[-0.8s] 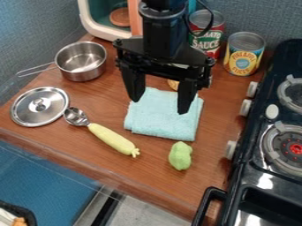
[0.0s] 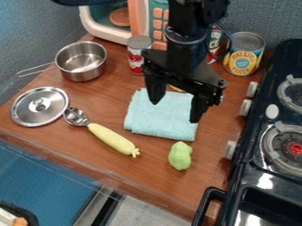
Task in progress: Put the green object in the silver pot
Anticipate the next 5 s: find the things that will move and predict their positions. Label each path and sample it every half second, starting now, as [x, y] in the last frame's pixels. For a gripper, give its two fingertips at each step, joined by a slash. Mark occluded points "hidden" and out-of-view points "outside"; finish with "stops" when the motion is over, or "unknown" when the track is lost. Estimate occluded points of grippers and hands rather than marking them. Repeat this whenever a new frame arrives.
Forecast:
green toy broccoli: [180, 156] [180, 156] [181, 157] [181, 158] [176, 154] [173, 148] [168, 128] [158, 92] [126, 68] [104, 49] [94, 38]
black robot gripper: [155, 103]/[194, 122] [167, 124]/[202, 145] [171, 141]/[204, 165] [164, 152]/[194, 176] [155, 154]/[180, 171] [153, 153]/[173, 165] [149, 137]/[167, 145] [139, 102]/[158, 107] [110, 77]/[129, 80] [91, 59]/[109, 60] [83, 49]/[100, 48]

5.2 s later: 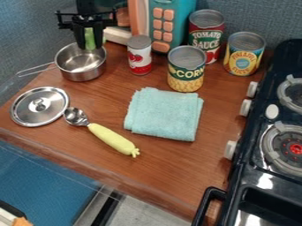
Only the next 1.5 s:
green toy broccoli: [93, 38] [77, 43] [77, 52] [82, 61]
black robot gripper: [82, 49]/[99, 48] [66, 52]/[83, 51] [64, 59]/[84, 59] [63, 56]/[96, 56]

